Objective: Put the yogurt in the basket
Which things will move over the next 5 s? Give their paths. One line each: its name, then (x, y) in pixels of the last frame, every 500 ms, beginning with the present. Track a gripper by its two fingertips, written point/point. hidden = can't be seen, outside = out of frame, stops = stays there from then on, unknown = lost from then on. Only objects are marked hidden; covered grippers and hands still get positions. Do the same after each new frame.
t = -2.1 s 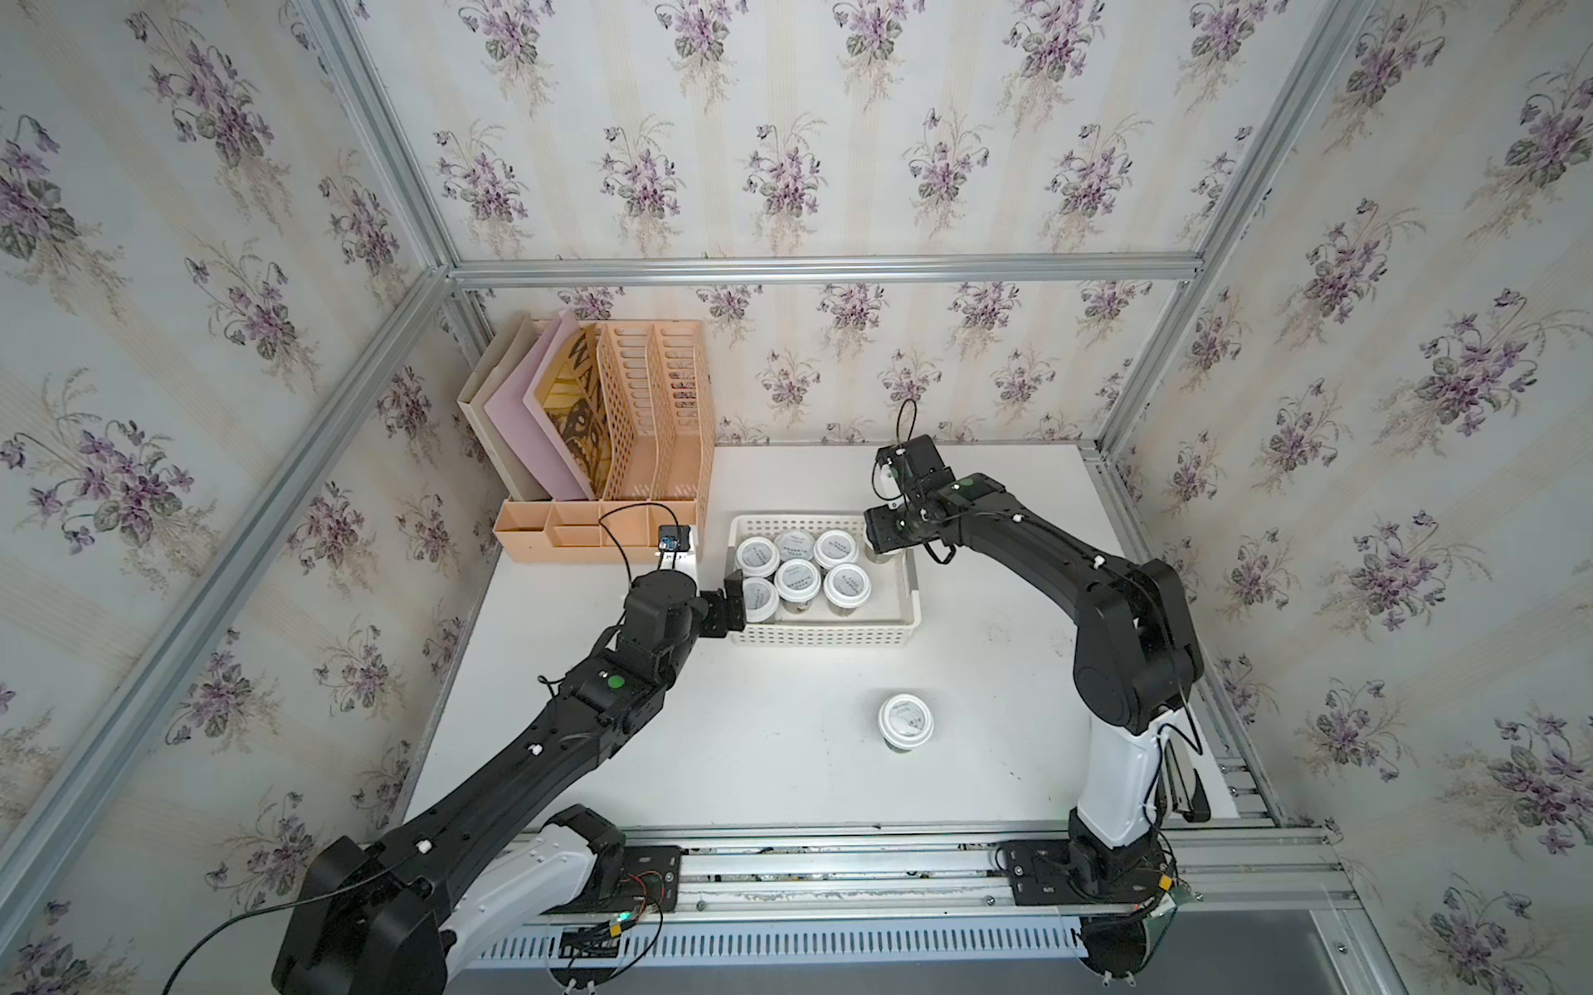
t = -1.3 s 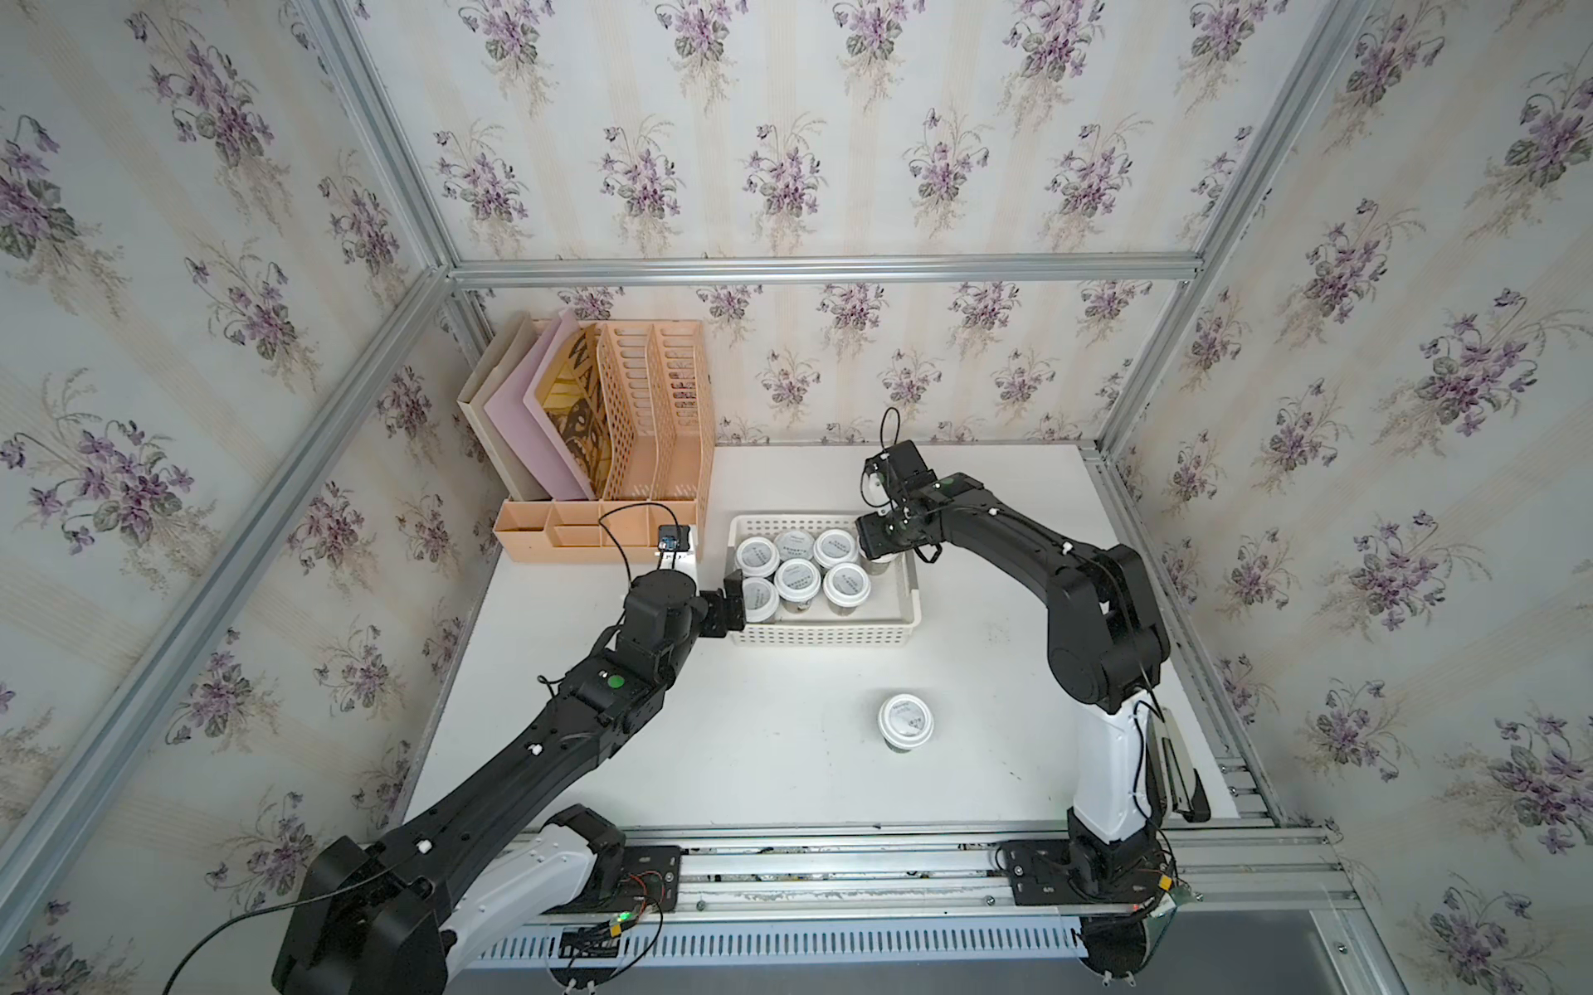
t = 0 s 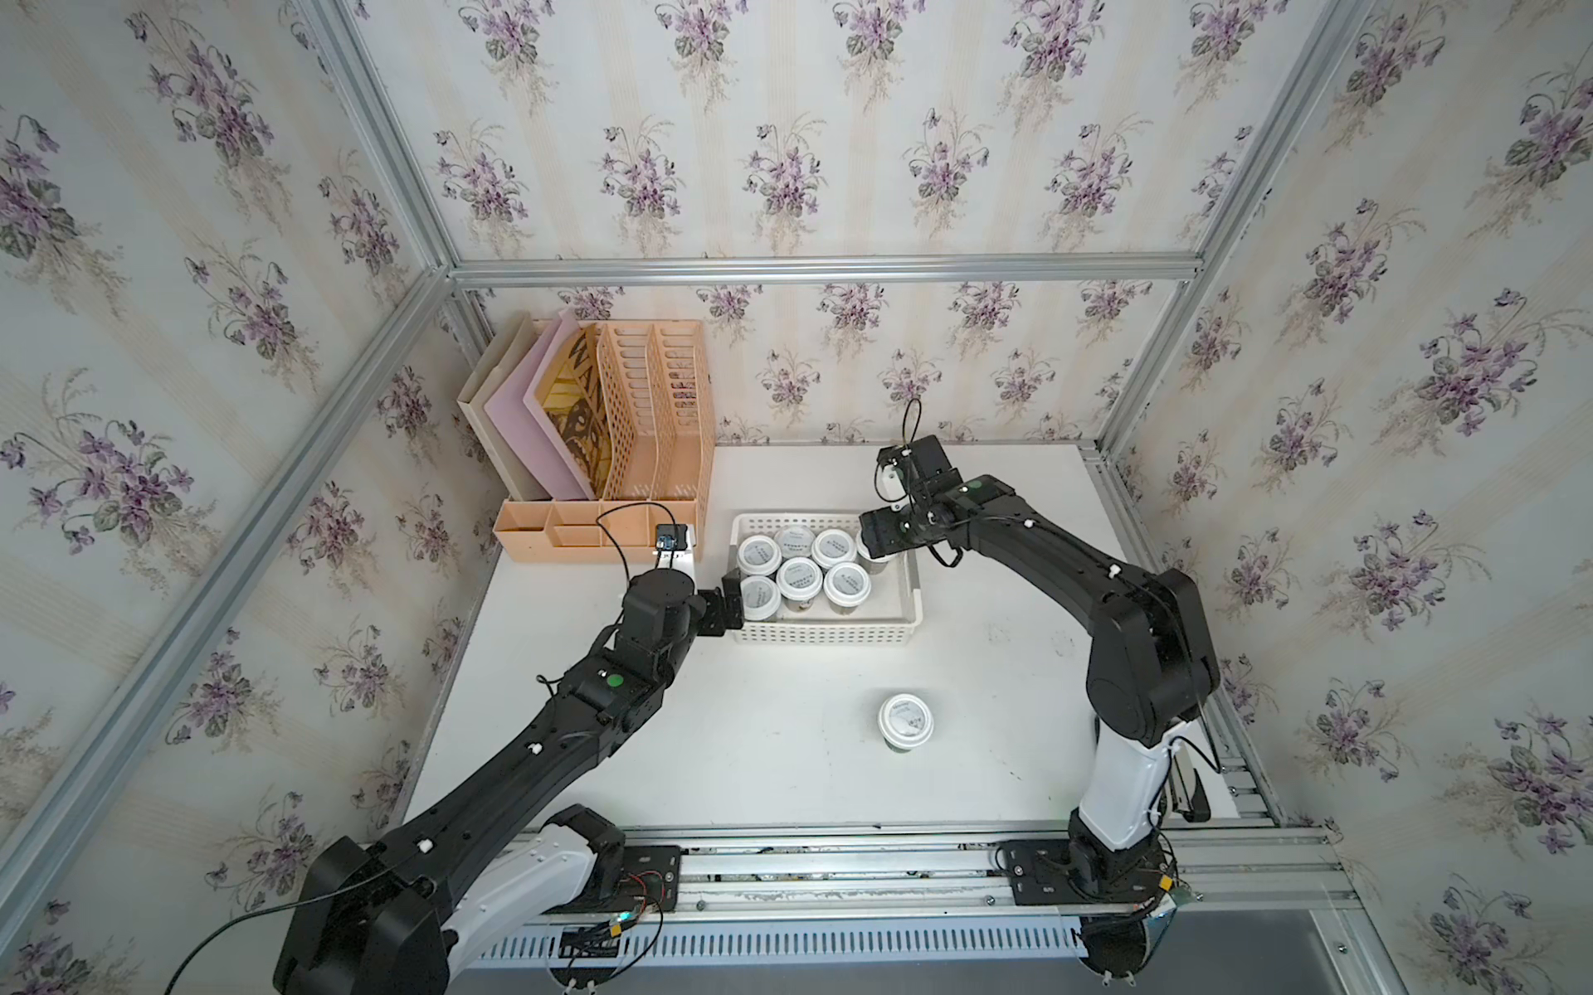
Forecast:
robot's right gripper: (864, 539)/(912, 525) (858, 572)/(907, 560) (825, 583)/(873, 570) (820, 587)/(868, 574) (819, 587)/(866, 574) (843, 592)/(895, 577) (887, 644)/(942, 623) (892, 693)/(949, 667) (890, 719)/(943, 693) (881, 730)/(934, 703) (881, 732)/(930, 706)

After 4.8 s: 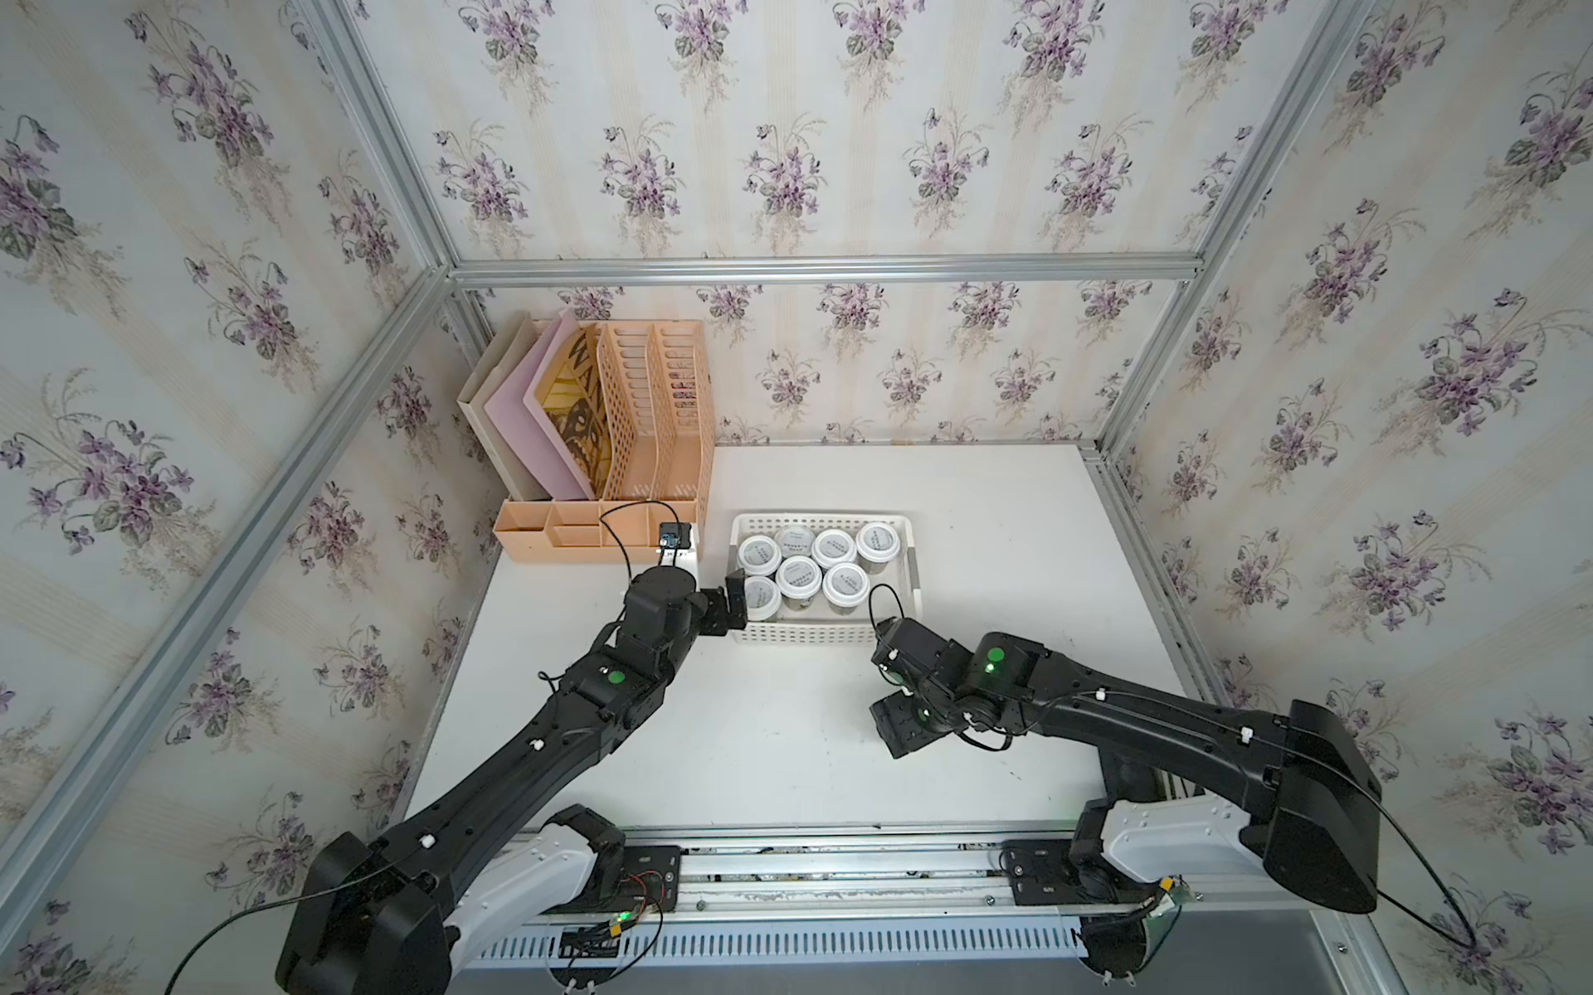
green yogurt cup with white lid: hidden hidden hidden hidden hidden hidden (899, 714) (895, 687) (892, 635) (894, 590) (890, 580)
robot's right gripper: (882, 730)/(931, 705) (882, 733)/(931, 708) (885, 735)/(931, 711) (880, 727)/(925, 703) (882, 727)/(925, 705) (884, 729)/(928, 706) (885, 723)/(925, 702) (876, 686)/(917, 666) (876, 636)/(917, 619) (880, 587)/(919, 573) (878, 572)/(915, 561)

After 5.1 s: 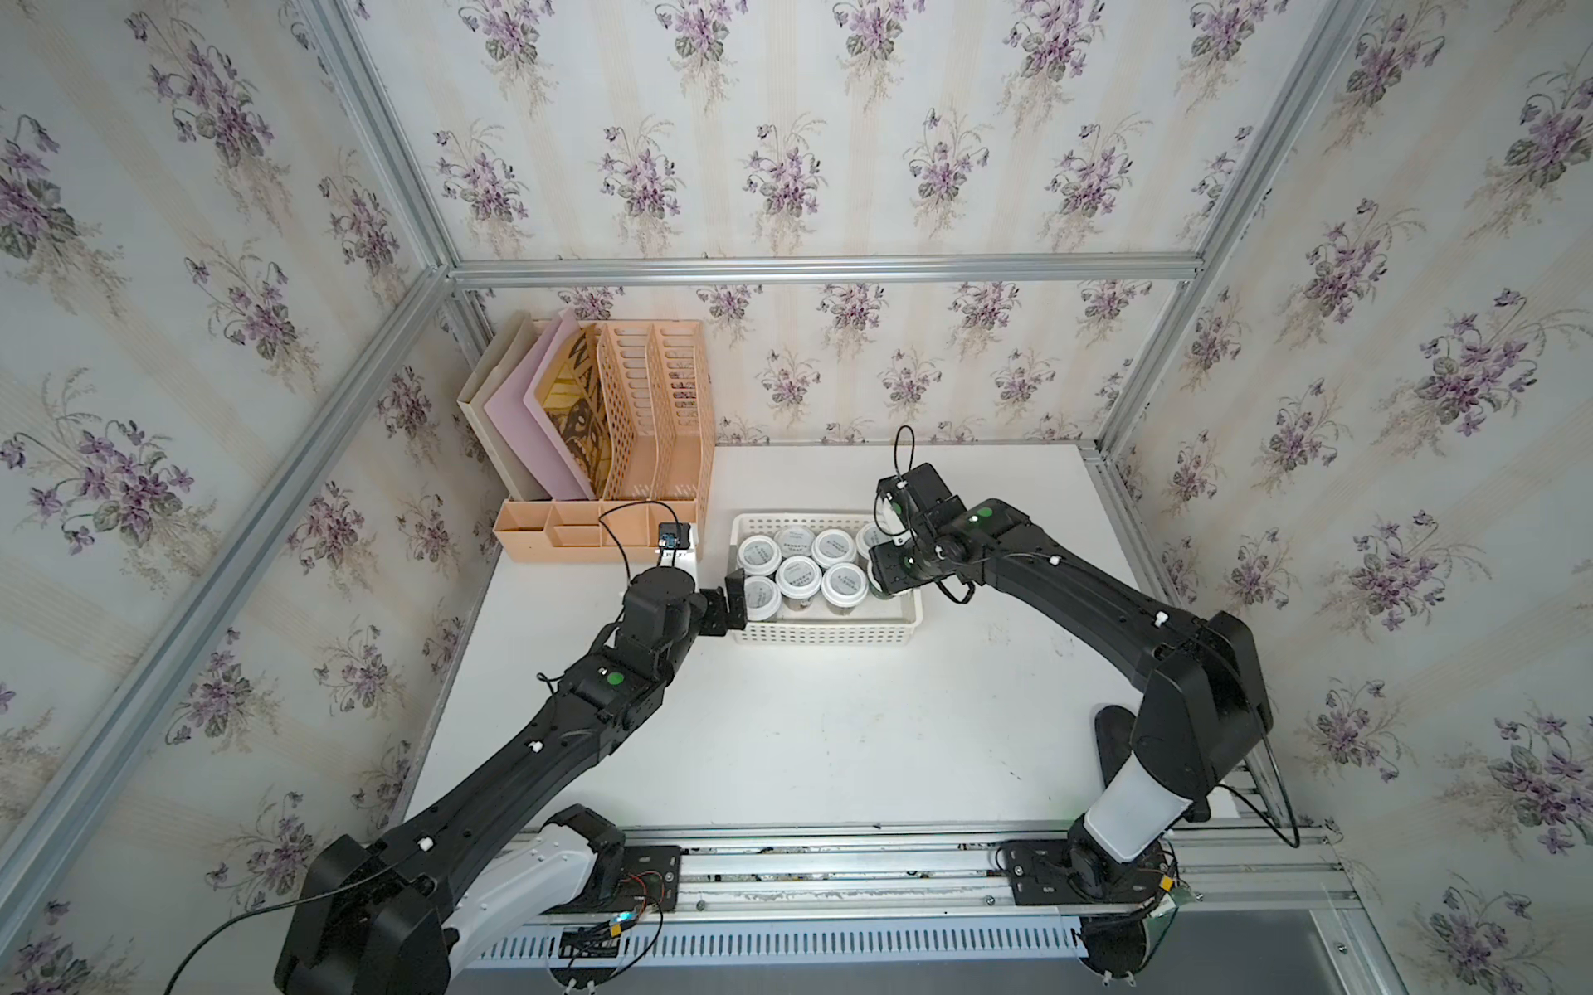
robot's left gripper: (678, 571)/(742, 573) (678, 571)/(742, 573) (678, 571)/(742, 573) (678, 571)/(742, 573) (678, 571)/(742, 573) (678, 571)/(742, 573) (674, 571)/(738, 573) (635, 576)/(704, 580) (605, 593)/(672, 595) (597, 609)/(661, 610) (608, 581)/(669, 585)
robot's right gripper: (876, 574)/(913, 562) (877, 581)/(913, 568) (875, 586)/(910, 574) (872, 586)/(906, 575) (868, 589)/(910, 575) (865, 570)/(919, 552) (884, 555)/(944, 539) (928, 564)/(990, 555) (962, 562)/(1026, 561) (968, 582)/(1032, 577) (1005, 589)/(1072, 589)

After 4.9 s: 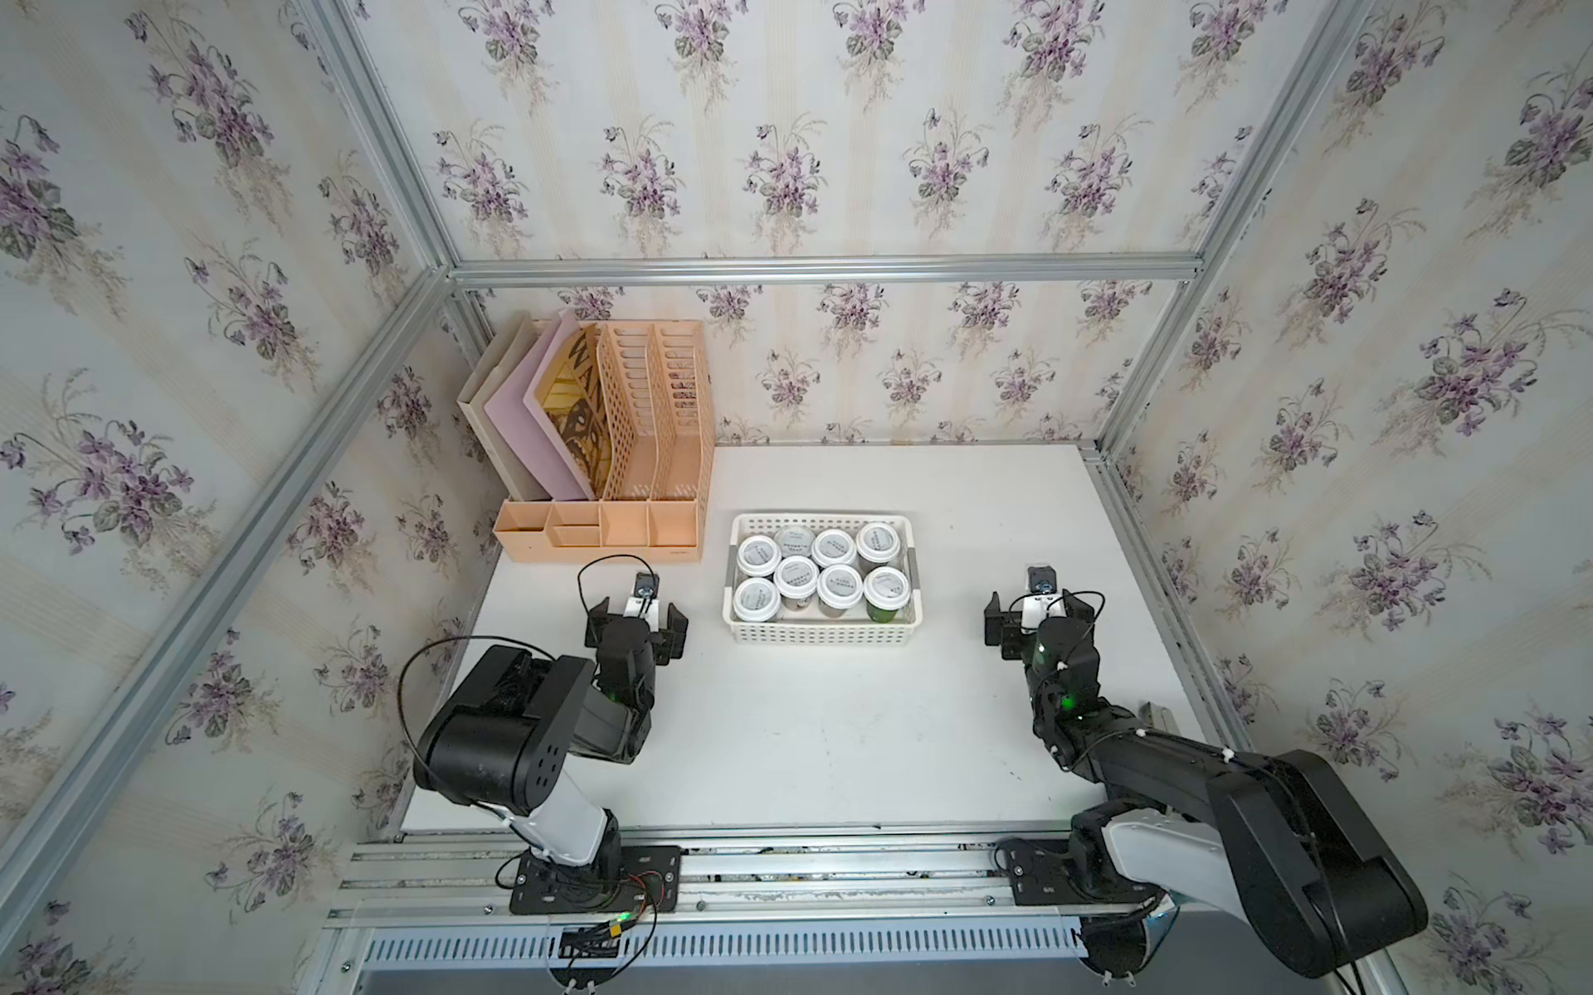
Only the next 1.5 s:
robot's right gripper: (997, 595)/(1064, 593) (1007, 566)/(1074, 569) stops

